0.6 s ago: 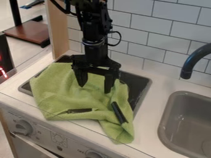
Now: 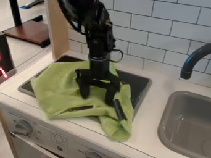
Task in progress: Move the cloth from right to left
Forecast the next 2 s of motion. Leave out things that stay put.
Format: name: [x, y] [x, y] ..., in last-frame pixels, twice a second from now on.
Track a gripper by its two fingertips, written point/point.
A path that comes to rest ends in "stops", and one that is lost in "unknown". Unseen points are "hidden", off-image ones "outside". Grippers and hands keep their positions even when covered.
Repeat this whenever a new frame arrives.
green cloth: [84, 94] [85, 83] [76, 74] [68, 72] [67, 73]
black robot gripper: [85, 98]/[109, 104] [86, 88]/[108, 92] [74, 78]/[96, 79] [65, 71]/[87, 72] [66, 67]/[89, 67]

